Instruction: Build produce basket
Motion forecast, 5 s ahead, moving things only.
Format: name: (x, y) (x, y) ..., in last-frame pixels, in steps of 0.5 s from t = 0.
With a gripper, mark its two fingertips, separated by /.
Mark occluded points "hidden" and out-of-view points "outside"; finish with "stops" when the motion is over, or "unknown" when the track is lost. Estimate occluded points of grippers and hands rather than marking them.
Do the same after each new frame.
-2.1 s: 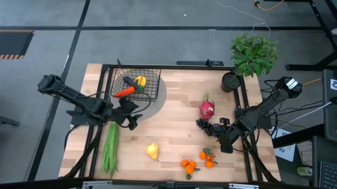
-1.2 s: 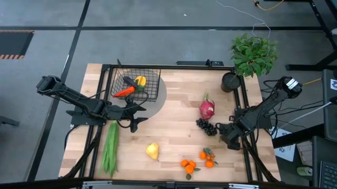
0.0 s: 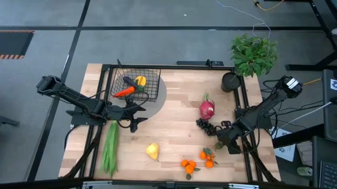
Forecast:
green cucumber: (223, 141) (221, 143) (218, 144) (216, 140) (215, 139) (216, 138) (209, 135) (192, 119) (165, 92) (146, 83) (145, 88)
robot's left gripper: (147, 110)/(148, 118) (147, 110)/(148, 118) (147, 110)/(148, 118) (147, 110)/(148, 118) (146, 110)/(148, 118) (146, 110)/(148, 118) (146, 110)/(148, 118) (146, 110)/(148, 118) (146, 112)/(147, 120) (142, 124)/(142, 133) (141, 125)/(141, 134)
robot's right gripper: (225, 144)/(223, 139) (221, 149)/(219, 144) (221, 146)/(219, 141) (214, 145)/(212, 140) (216, 143)/(215, 134) (219, 139)/(219, 133) (214, 146)/(214, 145) (189, 125)/(189, 123) (162, 93)/(162, 91) (147, 87)/(146, 86) (149, 75)/(151, 70)

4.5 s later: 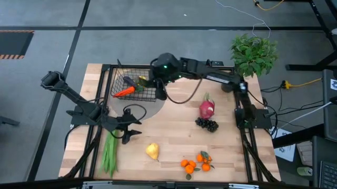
green cucumber: (146, 83) (145, 88) (145, 94) stops
black grape bunch: (206, 124) (206, 124) (206, 124) (206, 124) (206, 124) (205, 125) (203, 127) (195, 122) (167, 93) (149, 76) (145, 90)
robot's right gripper: (147, 87)/(146, 86) (149, 75)/(151, 70) (152, 82)/(154, 74) (184, 99)/(185, 92) (218, 110)/(221, 103) (211, 125)/(215, 119) (208, 129)/(212, 124) (201, 130)/(201, 130) (171, 93)/(171, 92) (146, 78)/(146, 74) (147, 74)/(149, 65)

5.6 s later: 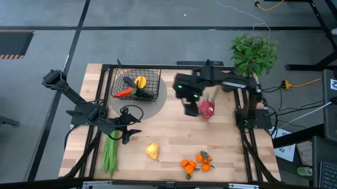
pink dragon fruit: (207, 108) (207, 108) (201, 109) (195, 111) (194, 112) (189, 113) (184, 114) (184, 114) (184, 114) (183, 115) (181, 116)
robot's right gripper: (187, 111)/(187, 103) (207, 110)/(211, 103) (207, 108)/(213, 104) (192, 114)/(195, 107) (206, 105)/(212, 101) (191, 123)/(195, 118) (192, 138)/(192, 131) (192, 122)/(193, 114) (194, 119)/(195, 111) (191, 119)/(192, 111) (187, 120)/(189, 112)

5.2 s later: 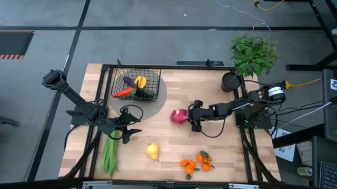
pink dragon fruit: (181, 117) (179, 116) (177, 115) (170, 111) (157, 102) (143, 93) (131, 87) (126, 86) stops
robot's right gripper: (188, 120)/(188, 112) (185, 122)/(186, 114) (184, 120)/(185, 116) (176, 111)/(176, 111) (152, 78)/(152, 77) (141, 73)/(142, 69) (142, 71)/(144, 62) (162, 82)/(165, 74) (192, 117)/(192, 108) (207, 152)/(207, 143) (209, 159)/(211, 151)

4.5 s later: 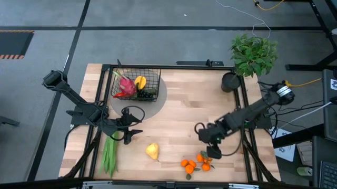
tangerine cluster: (205, 161) (205, 161) (205, 161) (203, 160) (191, 138) (166, 97) (150, 81) (148, 84) (151, 85) stops
robot's right gripper: (207, 152)/(207, 143) (209, 159)/(211, 151) (208, 162)/(210, 154) (207, 160)/(207, 157) (201, 146)/(201, 146) (171, 95)/(171, 95) (150, 76)/(150, 75) (153, 75)/(155, 69) (194, 131)/(192, 125) (219, 180)/(211, 177) (208, 183)/(200, 182)

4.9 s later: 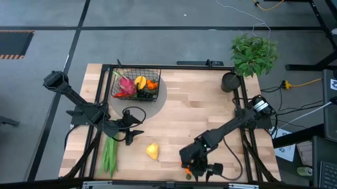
tangerine cluster: (189, 167) (189, 167) (189, 167) (183, 163) (164, 145) (162, 141) (162, 141) (162, 141) (160, 119) (151, 84) (149, 81)
robot's right gripper: (207, 184)/(198, 182) (202, 173)/(195, 171) (201, 172)/(195, 169) (199, 176)/(193, 172) (170, 143)/(169, 136) (172, 145)/(171, 138) (168, 146)/(168, 139) (165, 145)/(165, 139) (165, 127)/(165, 126) (157, 82)/(157, 82) (148, 80)/(149, 74)

